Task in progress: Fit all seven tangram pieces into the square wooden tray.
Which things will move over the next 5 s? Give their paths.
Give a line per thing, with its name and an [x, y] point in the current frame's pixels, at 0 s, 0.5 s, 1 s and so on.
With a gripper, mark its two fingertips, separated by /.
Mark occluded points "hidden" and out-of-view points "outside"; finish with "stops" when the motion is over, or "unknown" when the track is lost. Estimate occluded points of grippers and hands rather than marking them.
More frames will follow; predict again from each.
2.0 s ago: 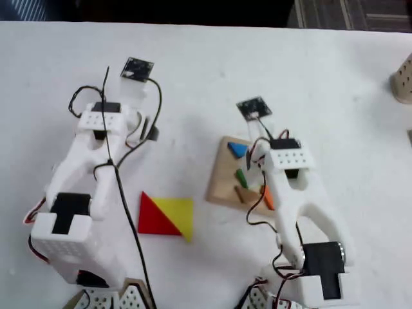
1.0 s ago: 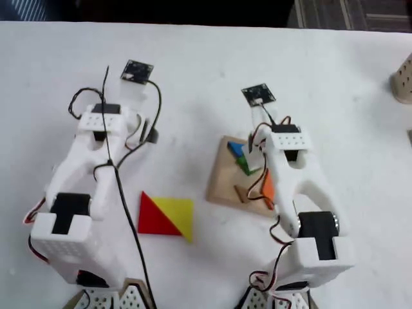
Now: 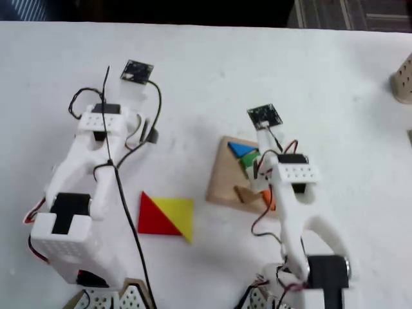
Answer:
small brown triangle: [246, 194] [246, 194] [246, 194] [246, 194] [249, 194] [252, 194] [253, 194] hidden hidden hidden [261, 174]
right gripper: [260, 182]/[267, 180] [259, 174]/[266, 172] [256, 177]/[263, 175] [243, 192]/[250, 189] [244, 191]/[251, 188] [254, 185]/[261, 183] [251, 191]/[258, 189] [248, 201]/[255, 198] [252, 194]/[259, 192] [256, 188]/[263, 186] [263, 185]/[270, 183]

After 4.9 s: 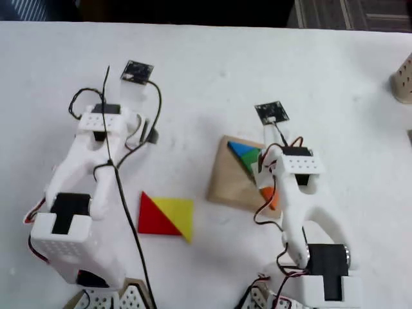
large red triangle: [154, 219] [154, 219] [154, 219] [154, 219] [154, 219] [154, 219] [154, 219] [155, 220] [154, 222] [150, 234] [150, 234]
left gripper: [156, 140]/[129, 133] [148, 141]/[122, 136] [112, 152]/[86, 153] [121, 170]/[97, 169] [130, 188]/[109, 185] [138, 201]/[117, 196] [157, 215]/[129, 208] [170, 222]/[136, 215] [169, 225]/[136, 217] [163, 242]/[133, 229] [145, 221]/[127, 213]
right gripper: [263, 183]/[270, 182] [263, 189]/[270, 187] [217, 218]/[223, 212] [228, 209]/[235, 205] [240, 200]/[247, 197] [247, 195]/[254, 192] stops

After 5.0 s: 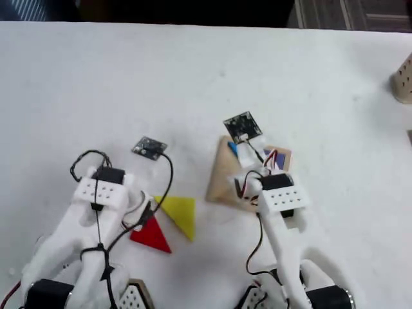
large red triangle: [150, 234] [150, 234] hidden hidden [150, 201] [144, 194] [144, 194] [132, 190] [132, 190] [131, 183] [130, 180]
large yellow triangle: [180, 212] [180, 212] [181, 212] [180, 206] stops
left gripper: [145, 221]/[127, 213] [159, 237]/[148, 221] [153, 250]/[148, 229] [147, 237]/[142, 218] [144, 229]/[139, 211] [136, 200]/[129, 191] [135, 201]/[130, 192] [125, 198]/[118, 189] [122, 197]/[114, 190] [119, 188]/[110, 184] [118, 182]/[106, 180]

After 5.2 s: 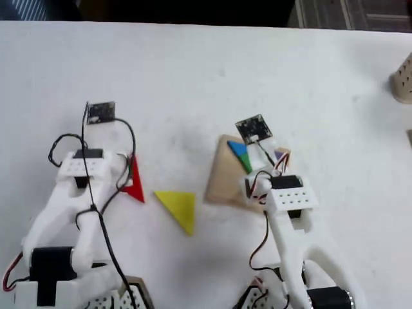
large red triangle: [130, 180] [130, 180] [130, 180] [132, 180] [134, 180] [136, 185] [138, 190] [139, 201] stops
left gripper: [118, 182]/[105, 180] [137, 168]/[106, 178] [142, 174]/[109, 182] [146, 175]/[112, 183] [144, 174]/[115, 180] [146, 179]/[116, 184] [149, 187]/[118, 191] [158, 201]/[118, 203] [152, 195]/[112, 197] [134, 210]/[117, 203] [132, 220]/[124, 211]

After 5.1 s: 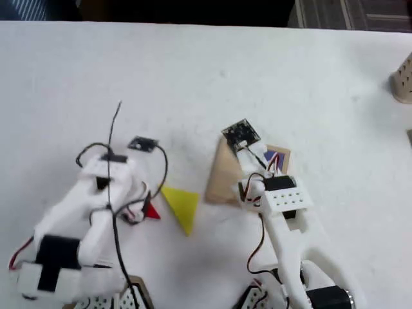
large red triangle: [139, 203] [139, 192] [139, 181] [138, 173] stops
left gripper: [131, 222]/[125, 212] [128, 204]/[122, 197] [124, 187]/[118, 181] [125, 171]/[116, 169] [143, 163]/[115, 173] [157, 158]/[116, 175] [158, 161]/[117, 176] [153, 165]/[118, 176] [152, 169]/[118, 176] [144, 170]/[118, 173] [130, 169]/[118, 169]

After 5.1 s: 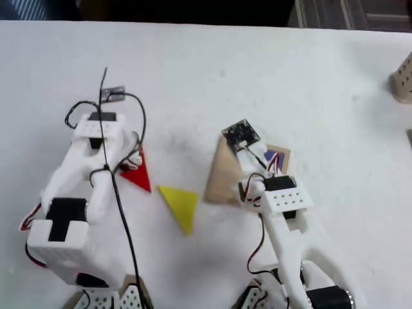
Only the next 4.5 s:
large red triangle: [137, 169] [138, 169] [140, 168] [140, 167] [140, 166] [141, 166] [140, 164] [139, 160] stops
left gripper: [127, 169]/[118, 169] [137, 168]/[119, 169] [148, 168]/[120, 170] [155, 167]/[120, 170] [155, 166]/[120, 169] [155, 167]/[120, 169] [149, 162]/[121, 162] [142, 156]/[122, 154] [159, 154]/[121, 150] [159, 163]/[120, 146]

